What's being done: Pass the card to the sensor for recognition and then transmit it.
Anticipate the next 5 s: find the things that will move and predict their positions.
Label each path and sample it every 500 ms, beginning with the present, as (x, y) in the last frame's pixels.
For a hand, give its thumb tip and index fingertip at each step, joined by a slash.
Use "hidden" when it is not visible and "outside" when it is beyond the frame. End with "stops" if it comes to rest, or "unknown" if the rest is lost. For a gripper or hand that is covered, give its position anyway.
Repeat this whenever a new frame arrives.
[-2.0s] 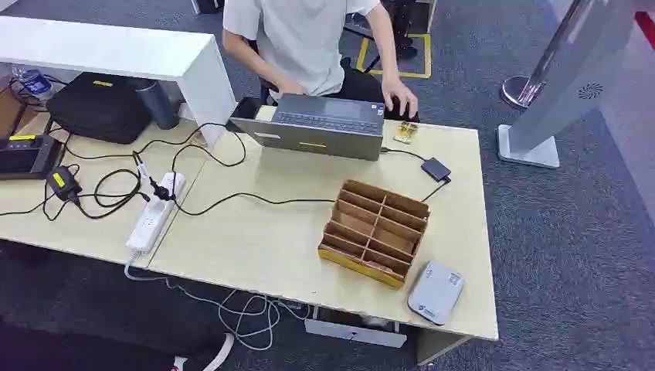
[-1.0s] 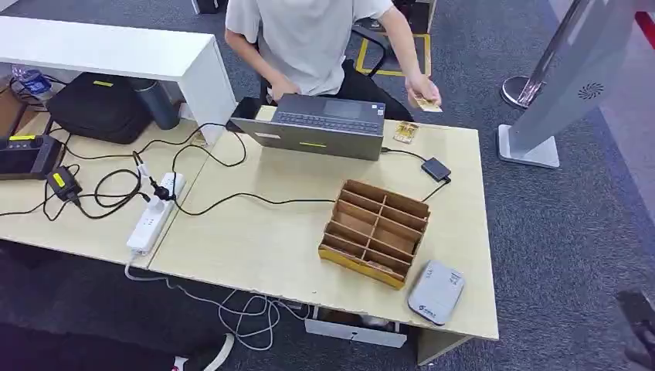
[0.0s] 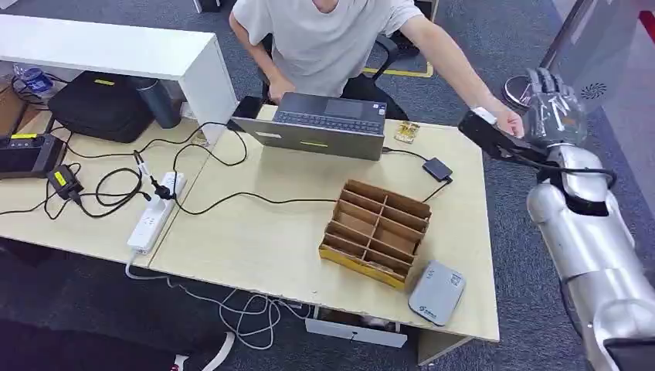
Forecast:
yellow printed card: hidden (444, 105) (452, 95) (458, 91) hidden hidden hidden hidden hidden (458, 231) (429, 117)
human hand on the right: (511, 134)/(520, 137) (448, 100)/(466, 107) (446, 95)/(464, 105) (446, 96)/(450, 115) (405, 98)/(413, 109) (363, 100)/(377, 102) (364, 94)/(379, 96) (364, 93)/(381, 95) (364, 93)/(381, 94) (378, 94)/(385, 101) (378, 106)/(394, 113)
five-fingered robot hand: (518, 119)/(531, 70) (458, 107)/(471, 35) (453, 100)/(454, 74) (453, 96)/(461, 84) (469, 160)/(471, 149) (484, 224)/(482, 213) (463, 270)/(462, 260) (435, 299)/(433, 289) (427, 305)/(427, 295) (456, 235)/(456, 224) (427, 123)/(431, 108)

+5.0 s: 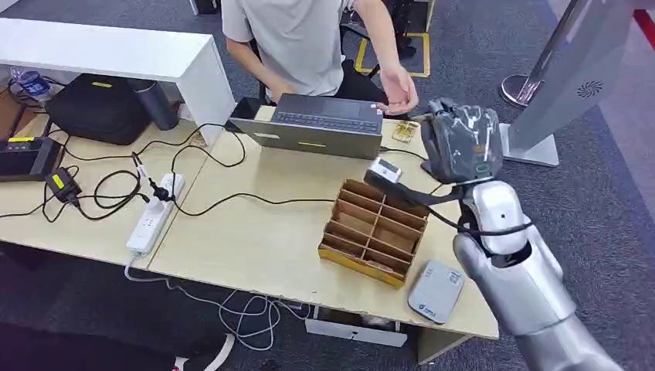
yellow printed card: (429, 117) (379, 94) hidden hidden hidden (405, 132) stops
human hand on the right: (378, 106)/(394, 113) (363, 110)/(375, 110) (395, 102)/(407, 111) (395, 117)/(407, 128) (395, 125)/(407, 136) (394, 132)/(409, 139) (393, 121)/(414, 127) (392, 125)/(414, 130) (395, 127)/(416, 132) (404, 123)/(423, 125) (386, 117)/(401, 120)
five-fingered robot hand: (427, 123)/(431, 108) (372, 100)/(374, 83) (368, 145)/(369, 72) (376, 164)/(382, 90) (379, 182)/(386, 110) (384, 265)/(391, 202) (390, 302)/(399, 241) (376, 310)/(375, 248) (367, 303)/(360, 241) (374, 285)/(372, 223) (379, 274)/(381, 212)

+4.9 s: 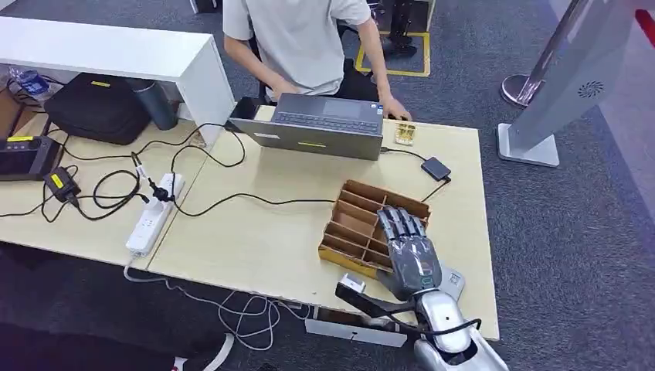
pale patterned card: hidden hidden hidden hidden hidden hidden hidden (382, 280) (380, 276) (376, 263) (370, 230)
wooden compartment organizer: (375, 233) (375, 233) (375, 233) (375, 233) (375, 233) (375, 233) (374, 238) (373, 246) (372, 248) stops
five-fingered robot hand: (379, 274)/(381, 212) (382, 275)/(383, 213) (380, 284)/(384, 223) (378, 299)/(383, 236) (378, 298)/(382, 238) (377, 296)/(381, 240) (377, 292)/(381, 252) (378, 286)/(381, 265) (379, 278)/(379, 263) (376, 260)/(375, 245) (370, 217)/(368, 203)

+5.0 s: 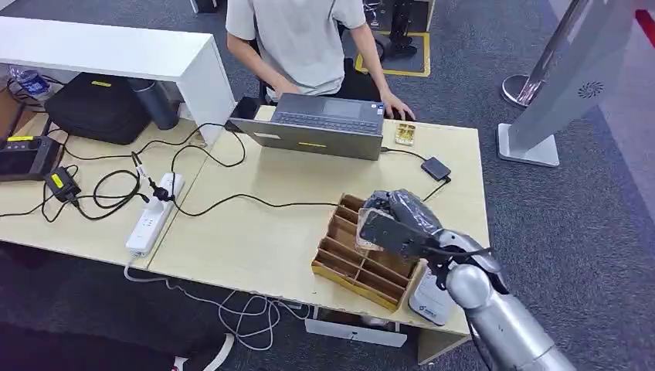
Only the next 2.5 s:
pale patterned card: (370, 230) (374, 157) hidden hidden (416, 116) (408, 132)
human hand on the right: (390, 117)/(404, 120) (403, 65)/(410, 75) (390, 107)/(398, 115) (405, 99)/(415, 105) (407, 105)/(419, 111) (395, 121)/(409, 129)
five-fingered robot hand: (370, 217)/(368, 203) (369, 155)/(370, 136) (377, 120)/(378, 101) (384, 124)/(403, 78) (408, 141)/(436, 77) (436, 161)/(463, 95)

